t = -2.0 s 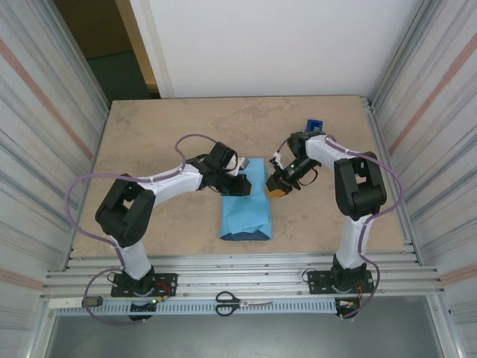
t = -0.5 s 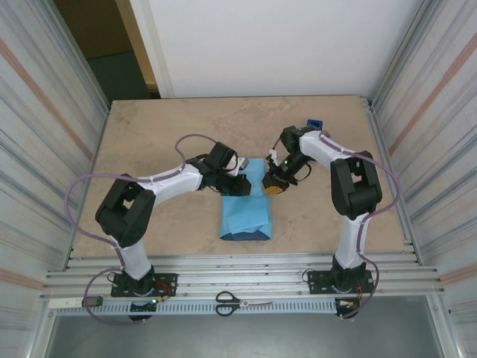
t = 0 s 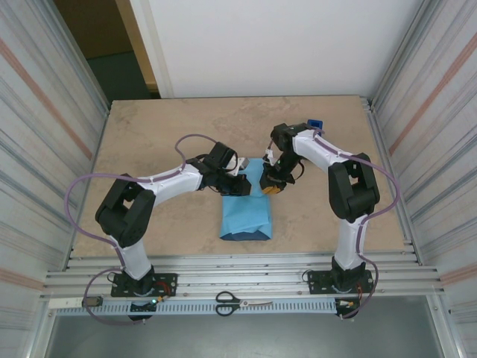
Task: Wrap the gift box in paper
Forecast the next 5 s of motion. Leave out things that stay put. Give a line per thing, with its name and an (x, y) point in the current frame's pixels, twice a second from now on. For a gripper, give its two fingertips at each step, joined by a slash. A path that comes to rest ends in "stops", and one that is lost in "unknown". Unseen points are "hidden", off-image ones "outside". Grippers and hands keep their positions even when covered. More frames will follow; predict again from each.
robot's right gripper: (263, 192)/(267, 193) (260, 190)/(267, 191) (259, 190)/(268, 191) (255, 189)/(269, 193) (256, 187)/(276, 192) (270, 189)/(271, 190) (269, 199)/(270, 199) (268, 192)/(269, 192) (268, 184)/(268, 184) (258, 190)/(258, 190) (262, 191)/(262, 191)

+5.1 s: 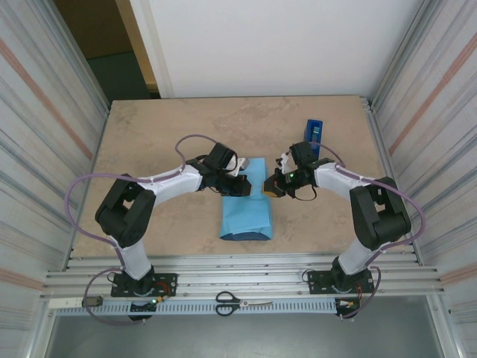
robot's left gripper: (249, 194)/(251, 194) (250, 194)/(252, 194) (243, 190)/(255, 190) (209, 204)/(229, 198) (222, 184)/(235, 176) (225, 173)/(234, 167) (222, 174)/(235, 165) (225, 171)/(233, 166) (214, 172)/(231, 163) (196, 186)/(214, 184) (204, 206)/(222, 204)
robot's right gripper: (262, 191)/(262, 191) (262, 187)/(274, 193) (263, 203)/(277, 209) (262, 201)/(279, 206) (256, 181)/(271, 189) (254, 176)/(264, 183) (255, 170)/(268, 178) (254, 169)/(264, 175) (261, 162)/(277, 170) (279, 190)/(297, 191) (261, 211)/(277, 211)

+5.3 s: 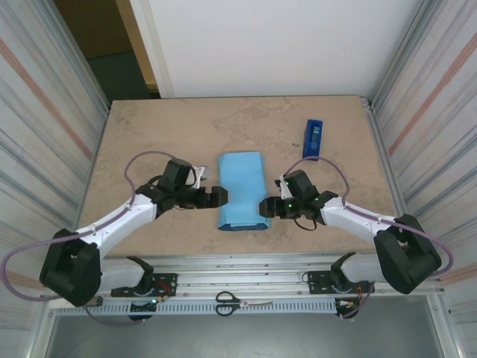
robot's left gripper: (209, 201)/(228, 199) (216, 196)/(236, 197) (218, 198)/(238, 202) (218, 199)/(236, 203) (218, 199)/(237, 203) (219, 199)/(237, 203) (219, 199)/(236, 203) (219, 199)/(236, 203) (219, 199)/(237, 203) (219, 198)/(237, 203) (218, 194)/(238, 199)
robot's right gripper: (260, 210)/(275, 210) (260, 212)/(272, 211) (263, 212)/(273, 211) (266, 211)/(272, 210) (267, 214)/(268, 214) (267, 217)/(270, 217) (267, 220)/(270, 220) (266, 221)/(276, 220) (264, 208)/(281, 208) (253, 189)/(272, 195) (253, 190)/(269, 195)

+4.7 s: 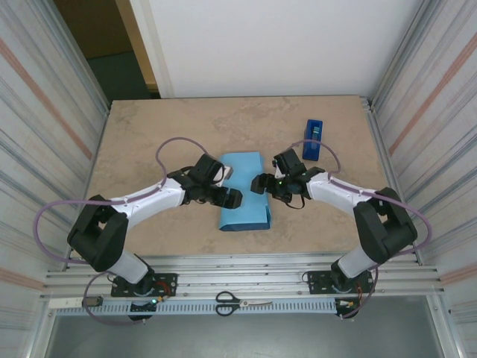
robot's left gripper: (220, 196)/(238, 201) (214, 206)/(233, 210) (218, 213)/(231, 215) (221, 214)/(230, 214) (222, 215)/(227, 215) (223, 216)/(224, 216) (221, 216)/(223, 216) (223, 218)/(223, 218) (222, 222)/(222, 222) (221, 223)/(221, 223) (213, 213)/(232, 218)

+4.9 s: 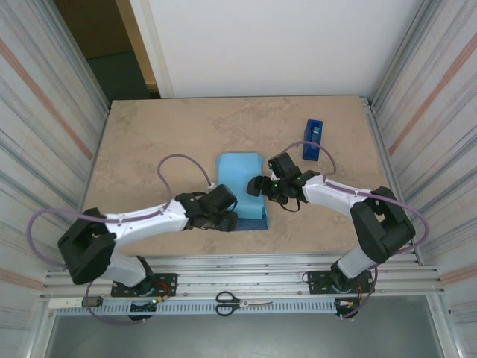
robot's left gripper: (214, 218)/(231, 222) (222, 195)/(240, 210) (230, 192)/(244, 213) (231, 191)/(244, 209) (236, 187)/(252, 205) (242, 188)/(242, 188) (240, 195)/(240, 195) (242, 195)/(242, 195) (242, 194)/(242, 194) (242, 190)/(253, 197) (244, 195)/(254, 213)
robot's right gripper: (250, 191)/(268, 196) (265, 191)/(283, 198) (278, 217)/(283, 220) (274, 219)/(275, 220) (272, 218)/(272, 219) (270, 220)/(270, 220) (266, 217)/(266, 217) (264, 216)/(265, 216) (266, 216)/(266, 216) (270, 214)/(271, 215) (268, 218)/(269, 219)

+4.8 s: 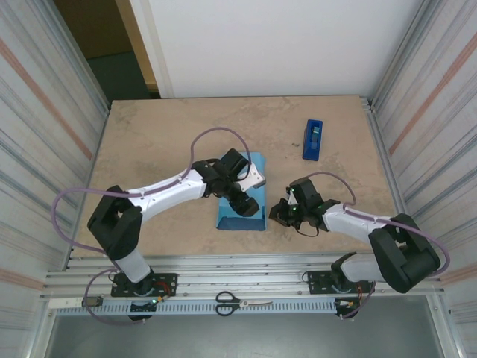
robot's left gripper: (245, 195)/(255, 209) (240, 194)/(248, 213) (235, 192)/(243, 209) (236, 191)/(244, 206) (237, 189)/(247, 202) stops
robot's right gripper: (269, 216)/(270, 217) (266, 215)/(267, 216) (266, 215)/(267, 216) (262, 212)/(263, 212) (262, 205)/(263, 205) (264, 202)/(265, 202) (263, 200)/(263, 201) (261, 202)/(262, 202) (259, 201)/(259, 202) (258, 201)/(258, 202) (255, 205)/(255, 205)

